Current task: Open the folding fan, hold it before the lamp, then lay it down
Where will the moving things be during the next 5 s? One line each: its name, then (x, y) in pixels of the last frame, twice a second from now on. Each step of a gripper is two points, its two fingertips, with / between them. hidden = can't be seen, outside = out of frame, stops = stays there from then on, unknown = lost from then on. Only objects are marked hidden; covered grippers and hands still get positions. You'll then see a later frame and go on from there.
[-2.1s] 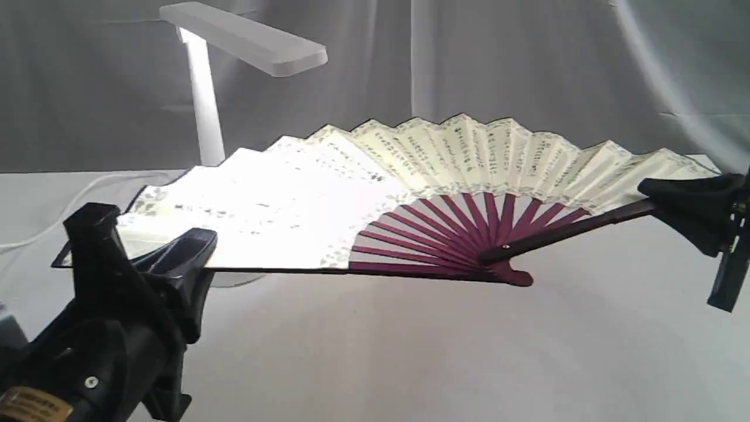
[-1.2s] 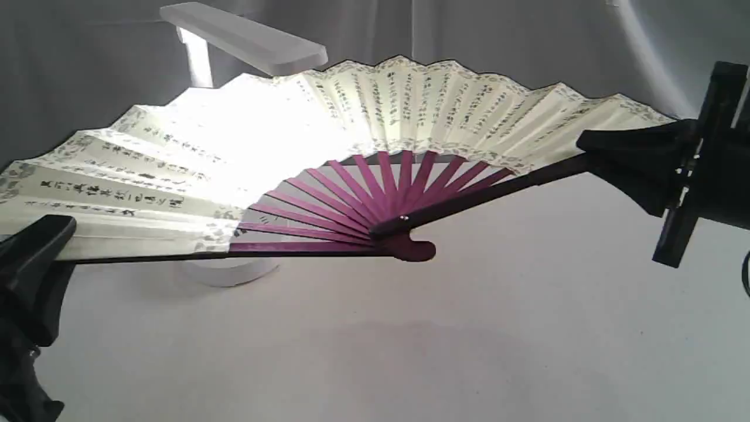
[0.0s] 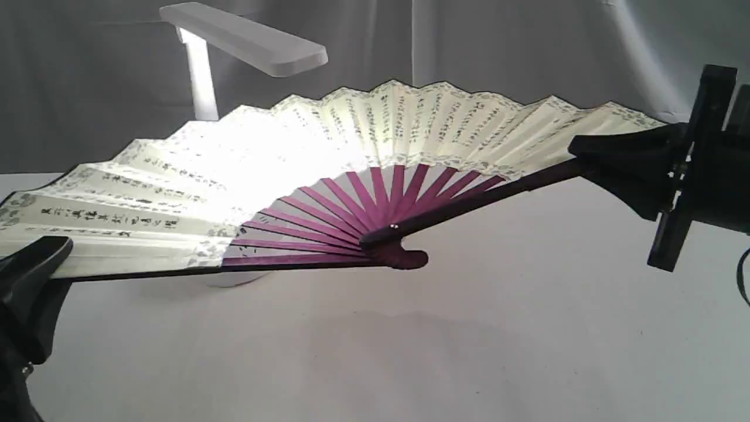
paper folding fan: (330, 182) (329, 176) (330, 168) (330, 167) (330, 168) (333, 176) (344, 204) (373, 226) (414, 242) (405, 252) (450, 274)
robot's left gripper: (62, 248)/(60, 245) (62, 245)/(60, 242) (59, 236)/(57, 233) (58, 236)/(56, 233) (58, 236)/(56, 233) (63, 247)/(62, 244) (114, 288)/(114, 286) (182, 278)/(181, 276) (233, 284)/(232, 282) (242, 282)/(241, 280) (276, 292)/(276, 291)
robot's right gripper: (574, 150)/(573, 159) (574, 150)/(573, 159) (577, 143)/(576, 153) (577, 142)/(576, 151) (577, 142)/(576, 151) (577, 144)/(576, 153) (583, 172)/(584, 181) (608, 190)/(611, 202) (637, 207)/(641, 219) (644, 228)/(680, 272) (697, 216)/(738, 266)

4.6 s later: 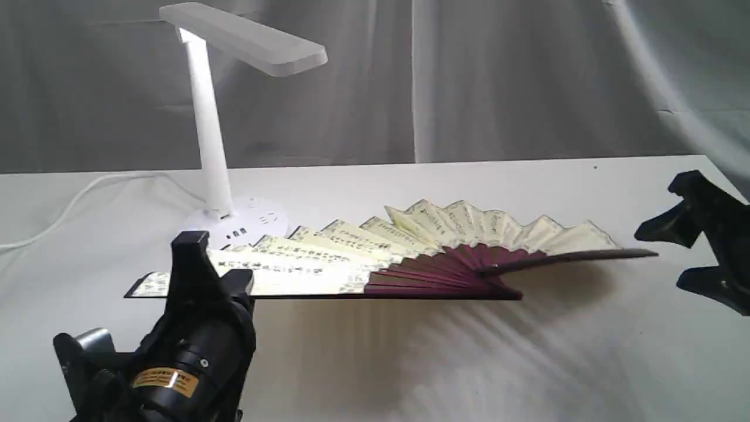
paper folding fan: (401, 253) (463, 279) (497, 289) (509, 296) (505, 301) stops
robot's left gripper: (249, 283)/(249, 282) (296, 285)/(296, 283) (362, 309)/(364, 304) (347, 333)/(368, 279) (292, 342)/(331, 292) (217, 303)/(276, 278) (120, 314)/(122, 314) (30, 298)/(30, 298) outside outside outside
robot's right gripper: (642, 234)/(682, 279) (705, 209)/(748, 258) (696, 218)/(740, 264) (696, 219)/(740, 265) (696, 219)/(740, 265) (656, 253)/(689, 277) (643, 280)/(687, 290) (709, 280)/(731, 281) (728, 276)/(748, 273) (747, 265)/outside outside

